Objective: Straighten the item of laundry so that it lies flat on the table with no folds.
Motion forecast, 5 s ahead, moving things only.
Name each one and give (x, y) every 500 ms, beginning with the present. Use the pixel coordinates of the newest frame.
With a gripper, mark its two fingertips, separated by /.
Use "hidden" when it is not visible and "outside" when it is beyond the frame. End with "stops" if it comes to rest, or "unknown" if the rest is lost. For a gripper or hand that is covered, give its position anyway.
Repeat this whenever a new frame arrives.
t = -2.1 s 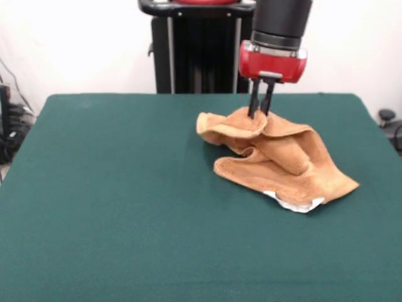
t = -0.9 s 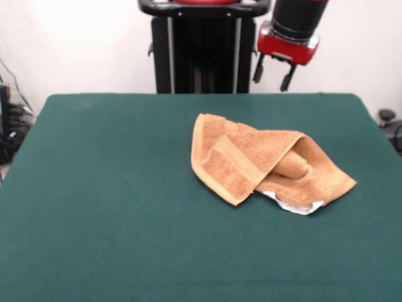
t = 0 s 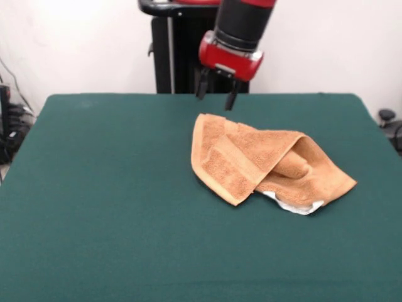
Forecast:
orange towel: (270, 163) (270, 163) (271, 164) (273, 164) (273, 166) (271, 169) (270, 171) (270, 172) (278, 171) (315, 165) (337, 157)
gripper: (223, 108)/(202, 100) (217, 129)/(196, 120) (228, 150)/(208, 142) (236, 161)/(216, 152) (236, 169)/(216, 160) (234, 180)/(214, 171) (229, 181)/(222, 179) (226, 180)/(224, 180) (228, 179)/(227, 178) (269, 158)/(267, 158) (294, 131)/(293, 131)

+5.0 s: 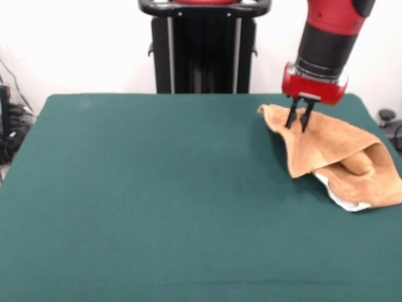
orange towel: (337, 157) (337, 158) (338, 156) (340, 145) (342, 142) (341, 144) (341, 147) (339, 149) (334, 152) stops
gripper: (294, 131)/(293, 131) (297, 124)/(296, 124) (300, 117)/(299, 117) (329, 84)/(328, 84) (342, 79)/(341, 79) (332, 88)/(331, 88) (333, 91)/(332, 91) (343, 95)/(321, 88) (342, 95)/(320, 89) (324, 102)/(302, 95) (294, 117)/(272, 108)

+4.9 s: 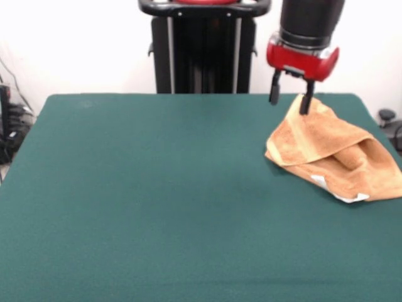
gripper: (298, 114)/(276, 105) (281, 141)/(260, 132) (266, 167)/(246, 158) (263, 172)/(244, 162) (271, 163)/(251, 153) (287, 149)/(266, 139) (292, 147)/(271, 138) (299, 150)/(277, 141) (316, 164)/(293, 155) (310, 175)/(288, 166) (310, 177)/(289, 168)

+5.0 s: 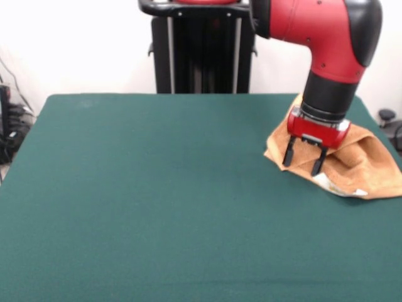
gripper: (310, 177)/(289, 168) (308, 176)/(289, 169) (298, 173)/(298, 173) (298, 173)/(298, 173) (301, 176)/(281, 168) (301, 176)/(281, 168) (304, 173)/(284, 164) (316, 158)/(294, 150) (319, 156)/(298, 148) (319, 152)/(298, 145) (315, 145)/(295, 138)

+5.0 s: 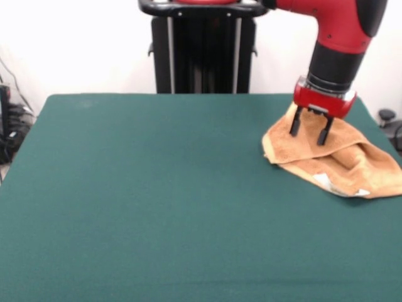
gripper: (315, 145)/(295, 138) (314, 147)/(294, 139) (300, 152)/(300, 152) (304, 150)/(304, 150) (310, 154)/(291, 146) (310, 154)/(290, 147) (309, 156)/(290, 148) (309, 157)/(289, 150) (303, 157)/(303, 157) stops

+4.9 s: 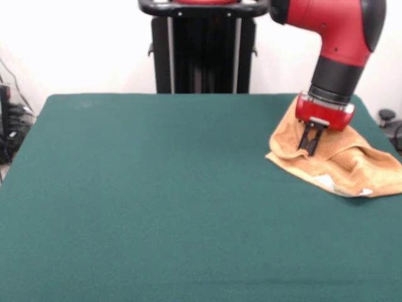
orange towel: (334, 151) (337, 148) (341, 139) (342, 135) (331, 135) (276, 136) (228, 126) (219, 121) (203, 115) (215, 114) (229, 117)
gripper: (304, 156)/(304, 156) (307, 148)/(307, 148) (314, 131)/(314, 131) (315, 121)/(315, 121) (313, 116)/(313, 116) (263, 81)/(263, 81) (194, 60)/(194, 60) (178, 56)/(178, 56) (167, 50)/(167, 50) (172, 38)/(172, 38) (224, 39)/(224, 39)

